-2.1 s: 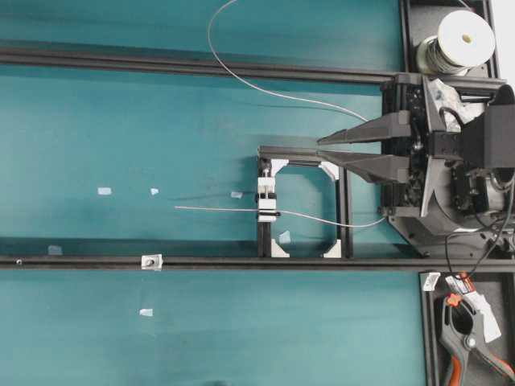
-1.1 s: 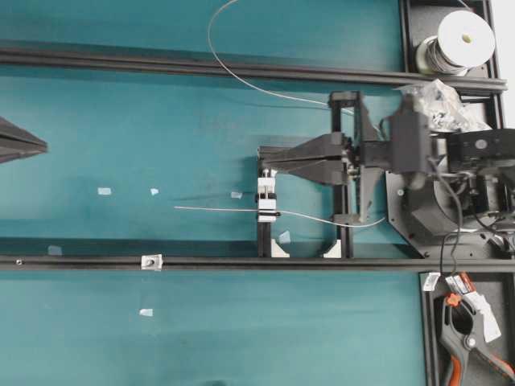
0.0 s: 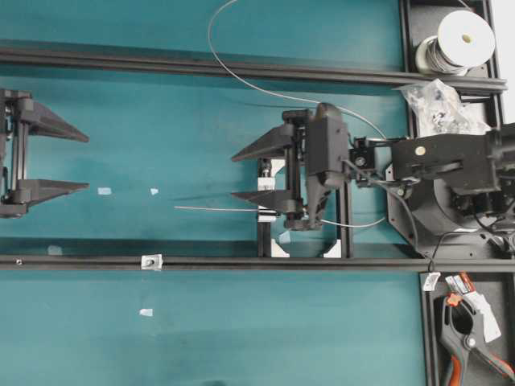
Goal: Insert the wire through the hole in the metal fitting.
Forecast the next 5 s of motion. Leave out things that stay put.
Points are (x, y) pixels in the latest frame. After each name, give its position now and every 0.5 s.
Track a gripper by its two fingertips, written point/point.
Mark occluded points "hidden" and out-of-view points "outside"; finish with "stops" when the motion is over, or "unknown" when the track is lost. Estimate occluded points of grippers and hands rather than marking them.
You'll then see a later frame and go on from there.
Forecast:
robot's right gripper: (238, 200)/(240, 157) (222, 206)/(226, 165) (215, 213)/(219, 173) (212, 218)/(217, 179) (207, 222)/(212, 185) (204, 222)/(208, 189) (204, 222)/(208, 189) (204, 205)/(204, 204) (204, 205)/(204, 204) (204, 201)/(204, 200) (213, 186)/(213, 185)

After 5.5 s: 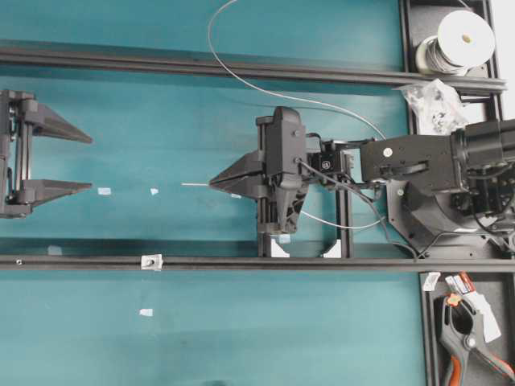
thin grey wire: (291, 114) (294, 118) (297, 121) (301, 126) (299, 129) (298, 129) (296, 129) (292, 130) (289, 131) (286, 132) (284, 133)
robot's left gripper: (92, 139)/(92, 193) (100, 153)/(98, 206) (107, 177)/(101, 230) (110, 189)/(104, 240) (117, 203)/(108, 254) (124, 211)/(116, 261) stops
robot's right gripper: (218, 184)/(218, 183) (224, 201)/(224, 200) (231, 221)/(231, 220) (239, 238)/(239, 238) (232, 255)/(232, 254) (230, 256)/(230, 255) (230, 256)/(230, 255) (221, 260)/(221, 259) (216, 263)/(216, 262) (211, 265)/(211, 264) (207, 267)/(207, 266)

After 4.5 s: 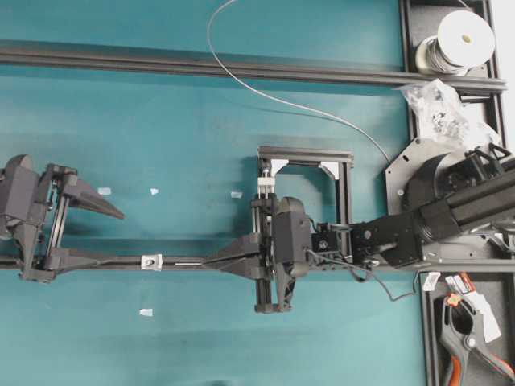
thin grey wire: (286, 132) (284, 133) (282, 131) (279, 130) (277, 130) (276, 131) (273, 131) (268, 131) (264, 131) stops
robot's left gripper: (124, 214)/(115, 264) (125, 214)/(116, 264) (127, 215)/(118, 265) (127, 215)/(119, 265) (128, 215)/(119, 265) (127, 215)/(119, 265) (129, 216)/(120, 265) (129, 216)/(121, 265) (131, 218)/(123, 265) (132, 218)/(124, 266) (134, 221)/(129, 267)
robot's right gripper: (211, 265)/(211, 264) (207, 267)/(207, 266) (206, 263)/(206, 262) (201, 259)/(201, 258) (198, 259)/(198, 258) (196, 262)/(196, 261) (193, 261)/(193, 260) (183, 258)/(183, 257) (176, 259)/(176, 258) (170, 261)/(170, 260) (169, 262)/(169, 261)

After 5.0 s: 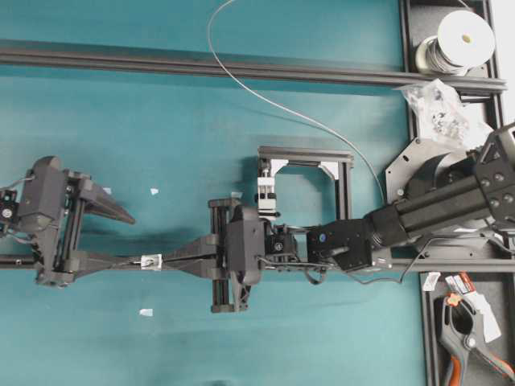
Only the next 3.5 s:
thin grey wire: (260, 132) (260, 132) (260, 132) (260, 132) (260, 132) (259, 132) (245, 133) (232, 133)
robot's left gripper: (135, 222)/(129, 267) (139, 227)/(134, 273) (146, 242)/(140, 289) (143, 262)/(142, 269) (142, 265)/(142, 266) (142, 265)/(142, 266) (137, 264)/(137, 264) (105, 258)/(105, 258)
robot's right gripper: (169, 262)/(169, 261) (169, 262)/(169, 261) (169, 262)/(169, 261) (168, 262)/(168, 261) (169, 262)/(169, 261) (167, 267)/(168, 258) (166, 289)/(168, 238) (177, 288)/(179, 237)

